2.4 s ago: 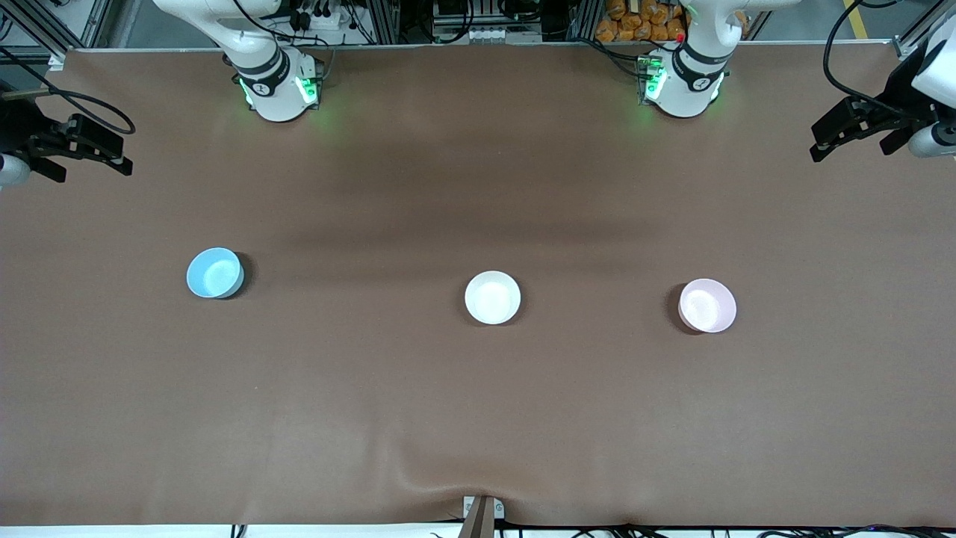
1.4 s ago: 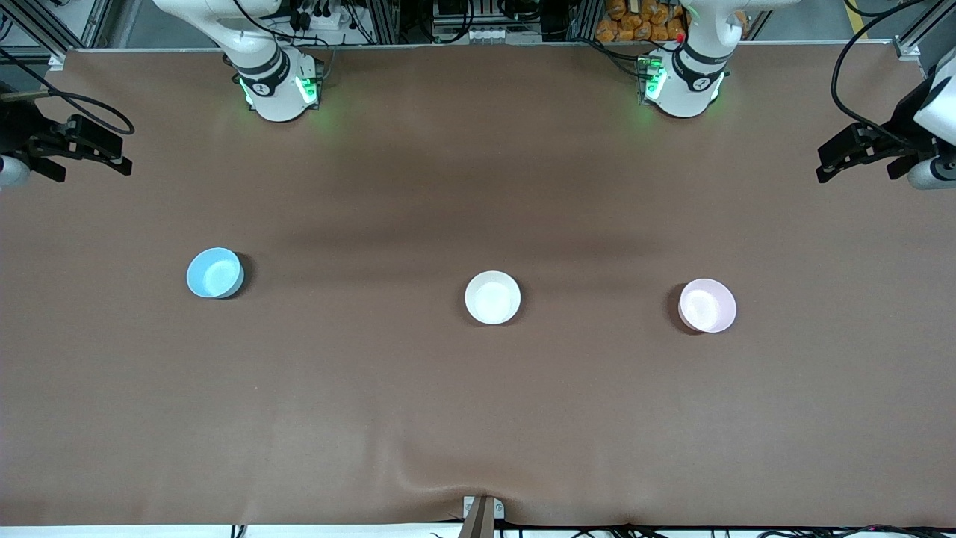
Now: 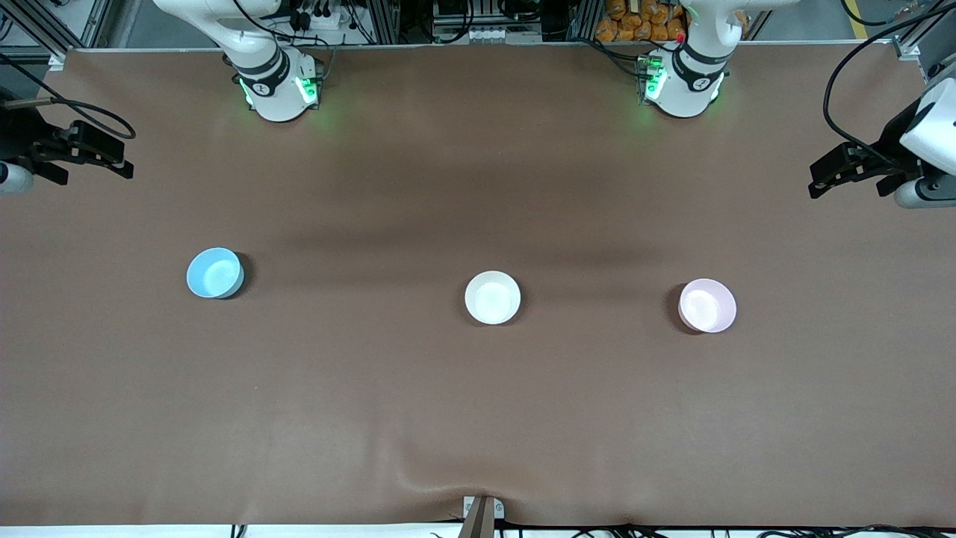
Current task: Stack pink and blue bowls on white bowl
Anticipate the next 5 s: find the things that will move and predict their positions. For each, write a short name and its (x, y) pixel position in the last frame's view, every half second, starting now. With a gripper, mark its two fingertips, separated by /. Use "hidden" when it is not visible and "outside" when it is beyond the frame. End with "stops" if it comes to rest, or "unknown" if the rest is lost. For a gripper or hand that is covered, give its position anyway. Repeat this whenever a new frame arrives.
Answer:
robot's left gripper: (814, 194)/(876, 191) (809, 203)/(869, 199) (804, 219)/(862, 215) (801, 232)/(858, 232) (788, 245)/(842, 245) (780, 252)/(832, 253) (777, 254)/(828, 255) (773, 259)/(823, 260) (783, 264)/(831, 266) (754, 286)/(794, 288) (723, 304)/(751, 305)

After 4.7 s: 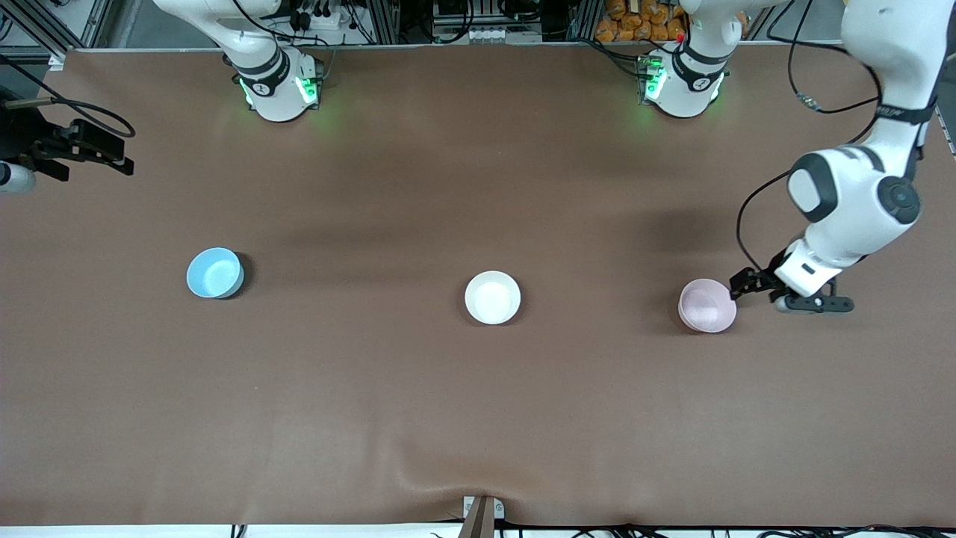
pink bowl: (707, 305) (707, 305) (697, 304) (660, 297) (586, 282) (520, 273) (494, 276) (494, 282) (500, 289) (497, 296) (493, 296)
robot's left gripper: (734, 297)/(771, 298) (721, 305)/(744, 306) (724, 307)/(725, 307) (691, 304)/(692, 304) (610, 286)/(612, 286) (535, 267)/(536, 267) (516, 278)/(517, 277) (516, 282)/(518, 282) (524, 288)/(526, 288) (519, 297)/(520, 296) (515, 294)/(516, 294)

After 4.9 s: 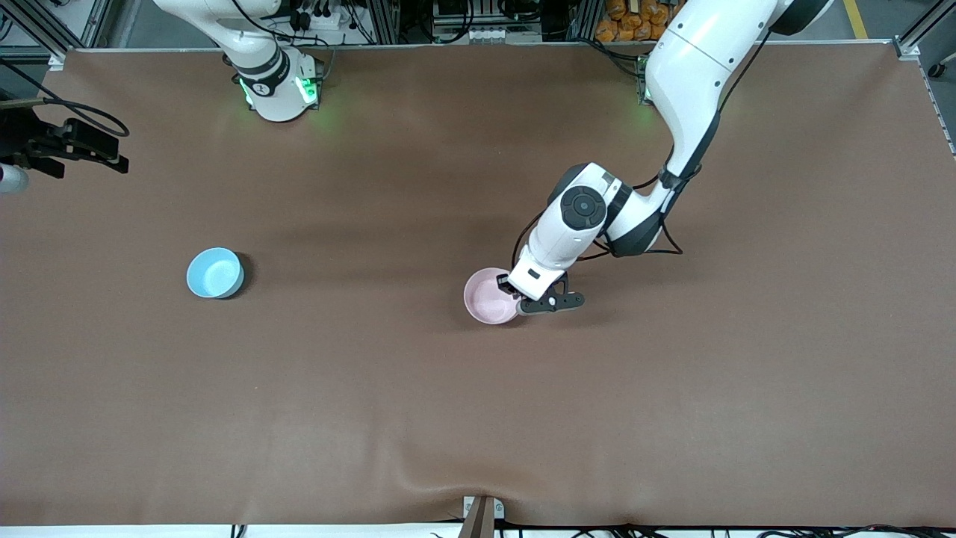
blue bowl: (215, 273) (215, 273) (215, 273) (215, 273) (215, 273) (215, 273) (215, 273) (215, 273) (219, 271) (258, 268) (351, 275)
robot's left gripper: (514, 294)/(515, 294) (519, 291)/(520, 291) (514, 295)/(525, 293) (565, 293)/(607, 282) (689, 251)/(738, 232) (783, 203)/(837, 185) (808, 180)/(864, 166) (812, 173)/(869, 161) (803, 163)/(860, 153) (797, 161)/(853, 151) (792, 162)/(847, 153)
robot's right gripper: (65, 171)/(124, 167) (65, 171)/(124, 167) (65, 171)/(124, 167) (68, 175)/(126, 170) (89, 209)/(139, 209) (128, 243)/(170, 247) (159, 257)/(194, 260) (177, 265)/(195, 266) (192, 267)/(193, 267) (226, 258)/(226, 258) (331, 260)/(332, 260)

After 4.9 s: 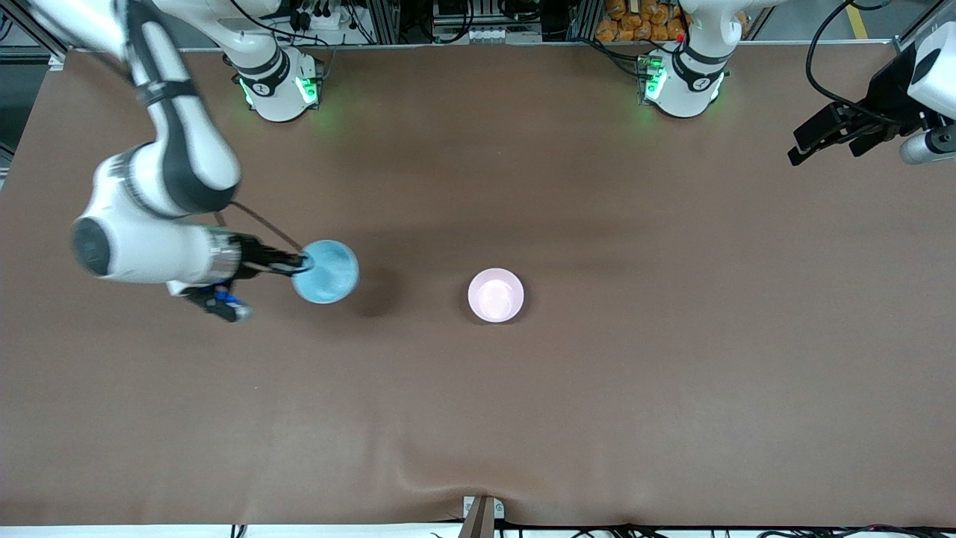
blue bowl: (324, 272) (418, 281) (476, 281) (487, 289) stops
robot's left gripper: (794, 161)/(849, 152) (790, 167)/(844, 158) (787, 177)/(841, 168) (787, 185)/(840, 175) stops
robot's right gripper: (297, 260)/(298, 260) (396, 266)/(397, 267) (456, 266)/(457, 266) (467, 274)/(468, 275) (470, 279)/(472, 280) (448, 280)/(474, 298) (314, 274)/(355, 300) (194, 248)/(247, 258) (107, 223)/(165, 226) (69, 191)/(130, 190) (55, 168)/(119, 166)

